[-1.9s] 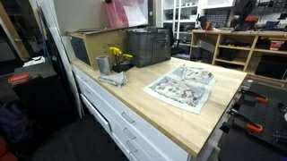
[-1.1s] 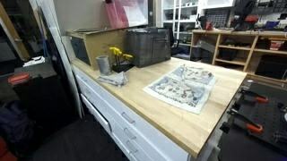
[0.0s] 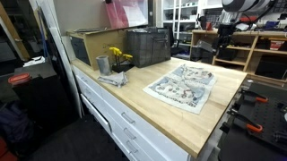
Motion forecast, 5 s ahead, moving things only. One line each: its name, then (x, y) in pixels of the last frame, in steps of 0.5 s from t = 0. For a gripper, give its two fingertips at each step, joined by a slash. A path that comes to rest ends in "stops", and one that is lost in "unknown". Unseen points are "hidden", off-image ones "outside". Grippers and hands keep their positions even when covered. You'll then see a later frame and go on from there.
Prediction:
gripper: (222, 53)/(214, 55) (213, 55)/(205, 58) (212, 54)/(204, 58) (213, 60)/(202, 64) (211, 62)/(200, 65) (208, 62)/(198, 64) (206, 64)/(196, 65) (198, 62)/(189, 64) (192, 61)/(184, 64) (187, 63)/(181, 66) (186, 65)/(181, 67)

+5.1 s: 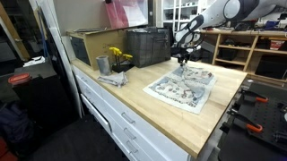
gripper: (186, 65)/(182, 67) (185, 65)/(185, 65) (185, 62)/(185, 62) (185, 58)/(184, 58) (181, 59)/(180, 60) (175, 59)/(175, 60) (173, 60)/(173, 61) (171, 62)/(170, 62) (166, 68)/(165, 68) (163, 72)/(163, 72) (157, 73)/(157, 73)

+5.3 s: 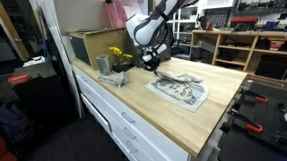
gripper: (156, 74)/(156, 74) (153, 77)/(152, 78) (150, 76)/(147, 78) (156, 66)/(148, 71) (172, 61)/(165, 68) (185, 66)/(179, 73) (189, 71)/(185, 76) (196, 71)/(192, 75) (195, 75)/(191, 78) (193, 79)/(190, 80) (191, 79)/(191, 79)

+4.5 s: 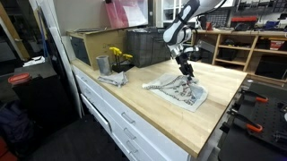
gripper: (193, 79)/(190, 80) (191, 78)/(191, 78) (192, 74)/(192, 74) (189, 73)/(189, 74) (189, 75)/(190, 75) (193, 77)/(193, 77) (191, 81)/(194, 82) (187, 73)/(193, 77) (187, 76)/(188, 81) (185, 84)/(182, 90) (182, 89)/(178, 94)

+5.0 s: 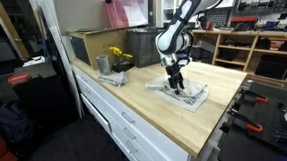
gripper: (182, 89)/(178, 94) (179, 89)/(175, 93) (178, 89)/(175, 94) (178, 92)/(177, 93) (179, 89)/(179, 89) (189, 85)/(189, 86) (189, 83)/(190, 86) (180, 75)/(181, 82) (167, 73)/(166, 82) (158, 77)/(156, 87) (156, 83)/(154, 94)

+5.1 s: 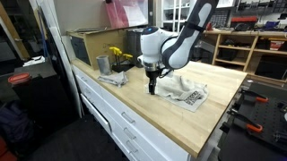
gripper: (154, 83)/(153, 94) (151, 85)/(149, 95) (151, 89)/(150, 93) (151, 85)/(150, 91) (149, 86)/(148, 93) (149, 91)/(149, 93) (151, 89)/(151, 89) (151, 85)/(151, 88) (157, 88)/(157, 98) (152, 88)/(153, 99) (149, 84)/(151, 95)

